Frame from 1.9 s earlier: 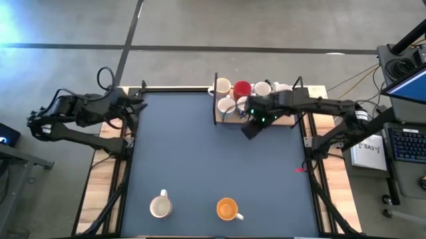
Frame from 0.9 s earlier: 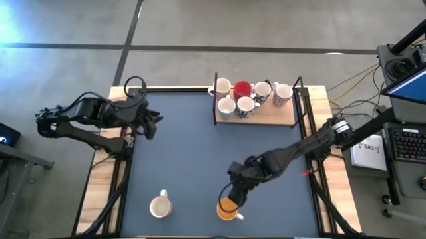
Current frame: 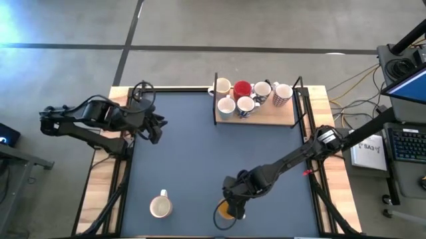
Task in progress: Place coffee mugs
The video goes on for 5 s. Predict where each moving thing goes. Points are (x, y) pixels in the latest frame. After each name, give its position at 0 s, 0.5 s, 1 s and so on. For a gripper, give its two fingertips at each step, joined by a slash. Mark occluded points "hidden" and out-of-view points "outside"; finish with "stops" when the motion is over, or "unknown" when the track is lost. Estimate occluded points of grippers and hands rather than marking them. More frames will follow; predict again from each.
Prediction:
orange mug with white handle: (229, 208) (244, 191) (255, 163) (267, 136) (278, 121) (281, 117) (282, 116) (284, 115) stops
robot's left gripper: (164, 119)/(167, 122) (166, 118)/(168, 121) (166, 115)/(168, 118) (166, 104)/(168, 107) (160, 89)/(164, 93) (161, 86)/(164, 90) (166, 87)/(169, 91) (171, 90)/(174, 93) stops
robot's right gripper: (234, 200)/(235, 198) (246, 188)/(246, 188) (258, 155)/(258, 155) (271, 125)/(271, 125) (281, 110)/(281, 110) (286, 108)/(286, 108) (286, 105)/(286, 105) stops

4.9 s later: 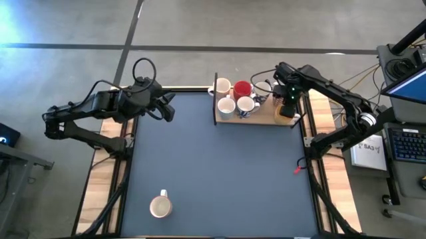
robot's left gripper: (171, 90)/(175, 93) (171, 90)/(175, 93) (171, 90)/(175, 93) (171, 90)/(175, 93) (171, 90)/(175, 93) (171, 90)/(174, 93) (177, 103)/(179, 106) (171, 135)/(173, 139) (153, 181)/(156, 184) (153, 199)/(156, 202) (157, 202)/(160, 204)
robot's right gripper: (287, 104)/(287, 104) (289, 103)/(289, 103) (289, 103)/(289, 103) (289, 104)/(289, 103) (289, 104)/(290, 101) (288, 99)/(289, 97) (282, 104)/(284, 103) (267, 123)/(268, 121) (260, 150)/(261, 147) (257, 153)/(258, 150) (257, 154)/(258, 150)

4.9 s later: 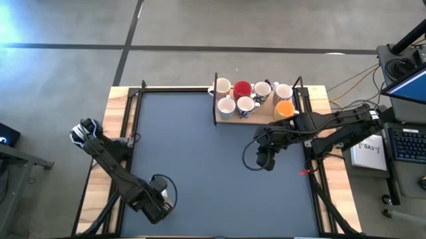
white patterned mug with pinkish rim: (161, 206) (182, 187) (203, 168) (212, 158) (218, 151) (224, 145) stops
robot's left gripper: (155, 201)/(158, 204) (169, 195)/(170, 195) (201, 164)/(201, 165) (209, 145)/(209, 145) (212, 141)/(212, 141) (221, 138)/(222, 140) (219, 136)/(222, 140) (204, 131)/(207, 135) (172, 118)/(175, 122) (153, 105)/(156, 110) (143, 101)/(146, 106)
robot's right gripper: (257, 154)/(258, 150) (257, 153)/(258, 150) (257, 152)/(258, 150) (256, 145)/(258, 143) (252, 135)/(253, 133) (252, 134)/(254, 132) (252, 134)/(254, 132) (243, 137)/(244, 135) (231, 139)/(232, 138) (229, 139)/(232, 138) (228, 136)/(231, 135)

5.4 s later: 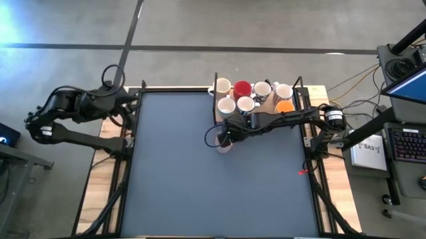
white patterned mug with pinkish rim: (224, 141) (250, 139) (262, 125) (263, 118) (264, 112) stops
robot's left gripper: (138, 99)/(142, 103) (133, 98)/(137, 102) (132, 95)/(136, 99) (131, 93)/(135, 98) stops
robot's right gripper: (231, 136)/(231, 136) (256, 133)/(257, 133) (269, 120)/(269, 120) (270, 112)/(270, 112) (271, 105)/(271, 105) (271, 106)/(271, 106) (270, 107)/(270, 107) (269, 108)/(272, 108) (270, 106)/(273, 106) (271, 104)/(274, 104) (271, 101)/(273, 100)

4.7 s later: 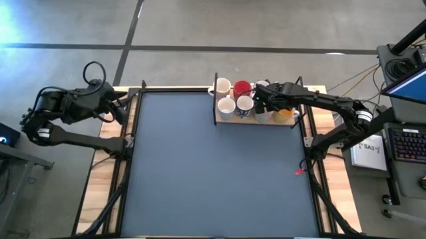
robot's left gripper: (129, 93)/(133, 97) (130, 95)/(133, 99) (132, 102)/(134, 106) (156, 120)/(157, 124) (169, 125)/(170, 129) (172, 127)/(172, 131) (175, 131)/(176, 135) (176, 133)/(177, 136) (176, 135)/(177, 138) (177, 135)/(178, 138) (174, 132)/(175, 135)
robot's right gripper: (272, 103)/(274, 103) (268, 98)/(271, 97) (260, 101)/(262, 100) (246, 121)/(248, 118) (241, 141)/(242, 138) (246, 150)/(246, 148) (252, 153)/(252, 151) (255, 155)/(255, 153) (257, 156)/(257, 155) (257, 156)/(257, 155) (264, 157)/(265, 155)

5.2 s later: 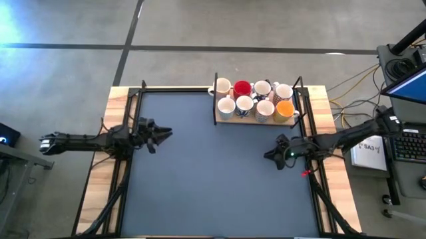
robot's left gripper: (173, 130)/(173, 133) (168, 126)/(167, 129) (163, 124)/(162, 127) stops
robot's right gripper: (265, 156)/(265, 154) (266, 152)/(266, 151) (268, 149)/(268, 148) (269, 144)/(269, 143) (270, 139)/(270, 138) stops

